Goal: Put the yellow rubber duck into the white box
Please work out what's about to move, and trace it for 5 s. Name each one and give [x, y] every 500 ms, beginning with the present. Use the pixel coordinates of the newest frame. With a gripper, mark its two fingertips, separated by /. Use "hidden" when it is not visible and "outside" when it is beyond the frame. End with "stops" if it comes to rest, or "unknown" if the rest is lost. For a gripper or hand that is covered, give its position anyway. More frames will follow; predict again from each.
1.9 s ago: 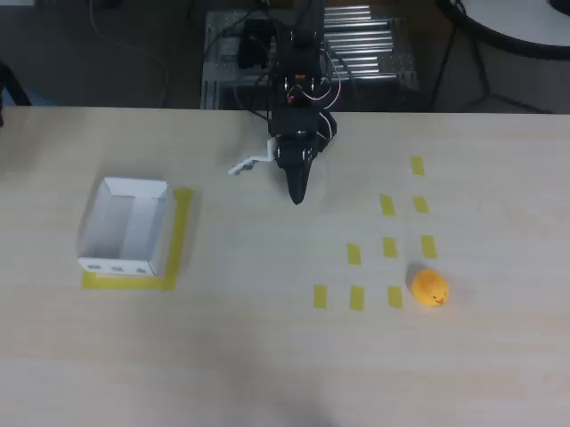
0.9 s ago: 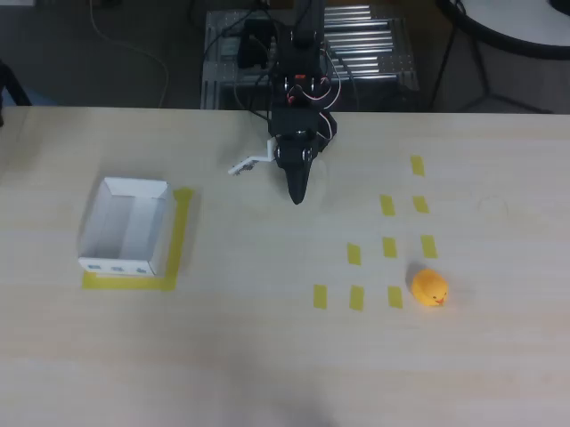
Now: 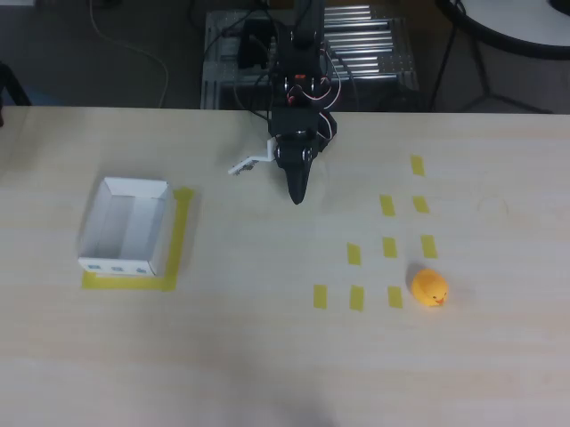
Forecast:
yellow rubber duck: [429, 288] [429, 288] [429, 288] [429, 288] [429, 288] [429, 288] [429, 288] [429, 288] [429, 288] [425, 287] [414, 285]
gripper: [300, 204]/[299, 205] [300, 204]/[299, 205] [301, 203]/[301, 203] [295, 203]/[295, 203] [294, 183]/[302, 190] [310, 195]/[336, 217] [337, 218]/[378, 250] [389, 248]/[442, 283] [406, 265]/[455, 298] [406, 272]/[451, 304] [416, 284]/[426, 292]

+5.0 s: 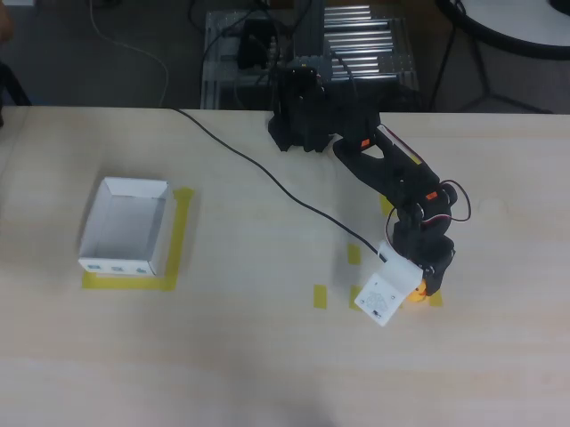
yellow rubber duck: [414, 285] [347, 234] [172, 137] [93, 161] [100, 189] [116, 203] [123, 207] [130, 210] [125, 223] [120, 235] [115, 248]
gripper: [416, 284]/[426, 292] [380, 262]/[385, 268] [163, 128]/[156, 124] [82, 167]/[73, 166] [99, 196]/[93, 197] [133, 208]/[126, 211] [149, 212]/[142, 215] [135, 212]/[117, 218] [125, 212]/[101, 219] [115, 213]/[89, 218] [150, 188]/[150, 188]

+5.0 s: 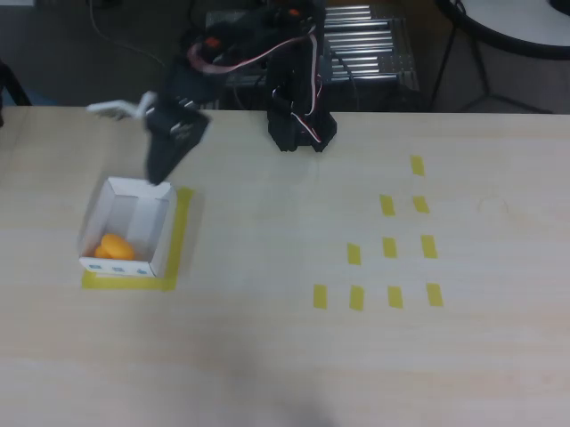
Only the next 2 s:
gripper: [150, 188]/[150, 188] [272, 197]/[272, 197] [295, 208]/[295, 208] stops

